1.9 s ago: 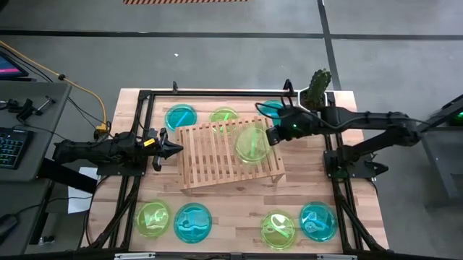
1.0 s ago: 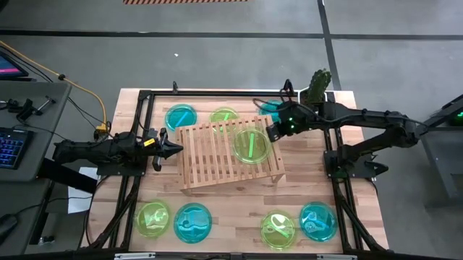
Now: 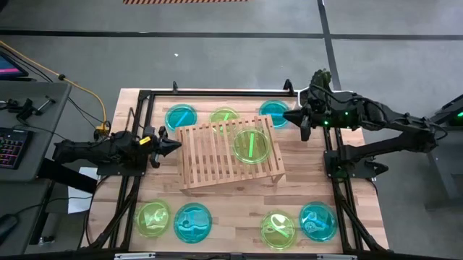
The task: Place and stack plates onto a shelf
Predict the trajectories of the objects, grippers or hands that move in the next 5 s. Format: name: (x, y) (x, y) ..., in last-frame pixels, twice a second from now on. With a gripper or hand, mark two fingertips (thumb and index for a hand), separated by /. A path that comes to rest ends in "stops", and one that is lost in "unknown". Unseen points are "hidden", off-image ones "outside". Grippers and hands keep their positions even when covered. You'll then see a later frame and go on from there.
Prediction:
slatted wooden shelf: (229, 153) (229, 153) (229, 153) (230, 153) (236, 151) (239, 149) (242, 148) stops
translucent green plate: (251, 146) (251, 146) (251, 146) (252, 146) (258, 145) (261, 144) stops
translucent blue plate: (181, 118) (181, 118) (181, 118) (181, 118) (181, 118) (181, 118) (181, 118) (181, 118) (181, 118) (182, 117) (179, 104)
robot's left gripper: (181, 144)/(181, 144) (160, 118)/(160, 118) (159, 124)/(159, 124) (171, 143)/(171, 143) (183, 138)/(183, 138) (188, 125)/(188, 125) (167, 115)/(168, 115) (165, 127)/(169, 124) (164, 128)/(168, 123) (168, 126)/(170, 123) (165, 113)/(165, 113)
robot's right gripper: (283, 115)/(284, 114) (284, 106)/(284, 106) (281, 106)/(281, 106) (283, 109)/(283, 109) (286, 113)/(286, 113) stops

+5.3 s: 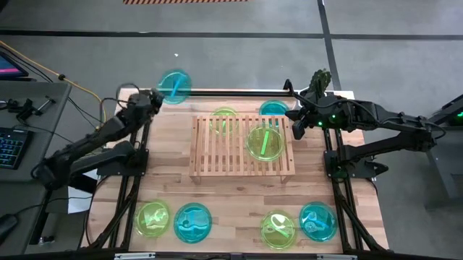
translucent blue plate: (174, 86) (195, 105) (213, 135) (217, 143) stops
robot's left gripper: (163, 97)/(163, 97) (178, 102)/(178, 102) (199, 128)/(199, 128) (202, 132)/(202, 132) (204, 130)/(204, 130) (197, 125)/(201, 126) (179, 99)/(182, 101) (184, 106)/(186, 108) stops
robot's right gripper: (286, 114)/(286, 114) (285, 114)/(285, 114) (285, 114)/(285, 114) (286, 115)/(286, 115) (286, 116)/(286, 116) (286, 115)/(286, 115) (306, 148)/(306, 148) (318, 213)/(320, 209) (316, 209)/(320, 203) (316, 208)/(318, 201) (314, 209)/(316, 202)

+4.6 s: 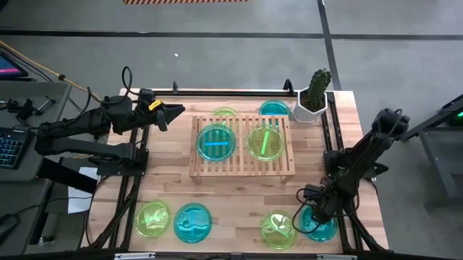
translucent blue plate: (318, 221) (318, 221) (314, 220) (315, 224) (303, 227) (243, 167) (216, 146) (215, 142) stops
robot's left gripper: (182, 106)/(184, 108) (182, 106)/(184, 108) (182, 106)/(184, 108) (182, 106)/(184, 108) (182, 105)/(184, 107) (183, 102)/(184, 104) (182, 98)/(182, 102) (182, 98)/(182, 102) (182, 98)/(182, 102) (180, 107)/(180, 111) (164, 200)/(163, 204)
robot's right gripper: (315, 210)/(317, 202) (315, 207)/(316, 202) (318, 204)/(318, 204) (321, 209)/(321, 208) (317, 213)/(317, 213) (257, 149)/(257, 149) (234, 138)/(234, 138) (230, 136)/(230, 136) (229, 137)/(233, 136) (242, 125)/(247, 122) (267, 114)/(272, 111)

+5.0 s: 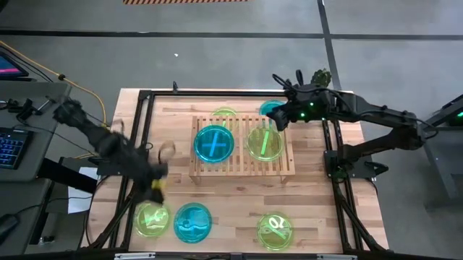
translucent green plate: (153, 219) (153, 219) (153, 219) (153, 219) (153, 219) (153, 220) (148, 217) (212, 147) (235, 145) (257, 144) (266, 145)
robot's left gripper: (164, 200)/(163, 204) (163, 197)/(160, 202) (161, 198)/(158, 203) (162, 198)/(159, 203) (162, 199)/(159, 203) (158, 201)/(158, 201) (148, 194)/(148, 194) (195, 133)/(195, 133) (247, 128)/(247, 128) (254, 127)/(254, 127) (251, 122)/(253, 124)
robot's right gripper: (267, 114)/(272, 111) (267, 115)/(273, 111) (268, 117)/(273, 113) (268, 117)/(273, 113) (268, 117)/(274, 113) (268, 117)/(274, 113) (269, 118)/(274, 113) (266, 116)/(271, 111) (293, 94)/(298, 90) stops

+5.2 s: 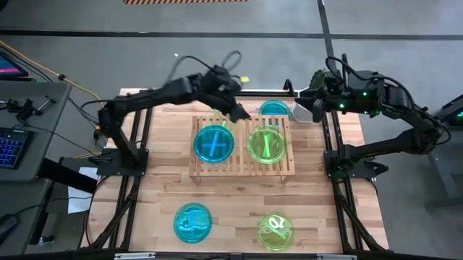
translucent green plate: (275, 231) (275, 231) (275, 231) (275, 231) (274, 232) (272, 234) (270, 235) (269, 236) (267, 238) (266, 220) (266, 187)
human hand: outside outside outside outside outside outside outside outside (433, 238)/(428, 246) (430, 194)/(425, 203) (424, 122)/(420, 132)
robot's left gripper: (246, 115)/(249, 118) (210, 108)/(211, 112) (194, 107)/(194, 111) (194, 107)/(194, 111) (194, 106)/(194, 110) (177, 92)/(176, 96) (177, 93)/(176, 98) (177, 93)/(176, 98) (176, 93)/(175, 97) stops
robot's right gripper: (295, 99)/(299, 94) (302, 176)/(304, 171) (295, 219)/(300, 217) (288, 225)/(294, 223) (290, 224)/(290, 224) (295, 221)/(295, 221) (289, 221)/(292, 219) (277, 231)/(283, 226) (280, 227)/(280, 227) (275, 214)/(275, 214) (240, 129)/(240, 129)

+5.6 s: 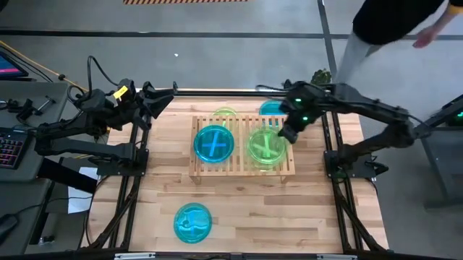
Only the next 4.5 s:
translucent blue plate: (192, 222) (192, 222) (192, 222) (192, 222) (192, 222) (192, 222) (193, 223) (195, 217) (203, 184) (212, 152)
robot's left gripper: (174, 90)/(173, 95) (173, 88)/(172, 93) (173, 88)/(172, 93) (173, 88)/(172, 93) (189, 162)/(187, 167) (175, 208)/(178, 212) (178, 207)/(182, 211) (183, 210)/(184, 210) (182, 185)/(182, 185) (191, 133)/(191, 133)
robot's right gripper: (278, 135)/(278, 135) (284, 133)/(284, 133) (282, 132)/(284, 131) (280, 130)/(285, 127) (291, 120)/(295, 116) stops

